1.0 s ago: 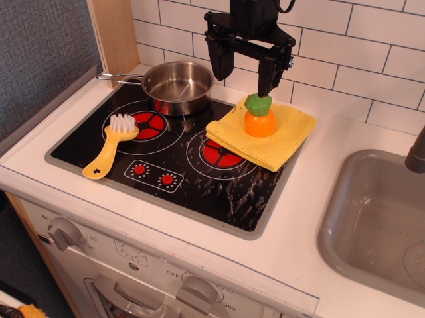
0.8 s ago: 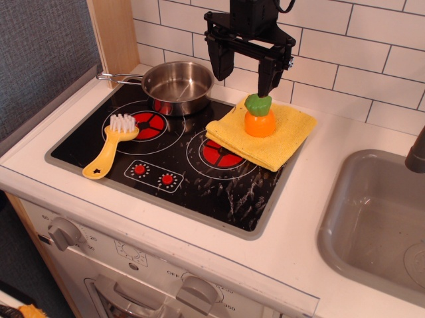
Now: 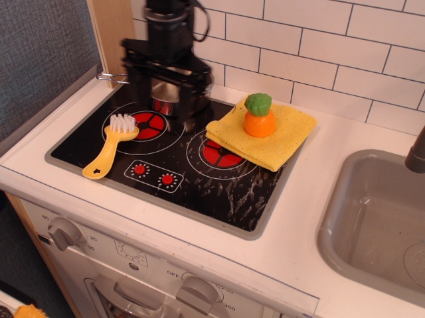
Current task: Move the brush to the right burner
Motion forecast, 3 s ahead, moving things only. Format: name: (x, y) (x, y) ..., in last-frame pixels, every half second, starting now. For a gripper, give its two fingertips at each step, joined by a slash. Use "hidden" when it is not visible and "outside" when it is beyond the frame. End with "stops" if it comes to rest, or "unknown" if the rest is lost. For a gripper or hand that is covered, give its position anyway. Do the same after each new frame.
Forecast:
yellow brush with white bristles: (111, 145) (110, 145) (104, 147) (103, 147) (106, 149) (187, 155) (220, 177)
black robot gripper: (141, 106)/(185, 122) (97, 120)/(141, 134) (86, 140)/(129, 153) (91, 138)/(131, 150) (92, 138)/(132, 150) (174, 138)/(216, 152) (203, 165)/(248, 179)

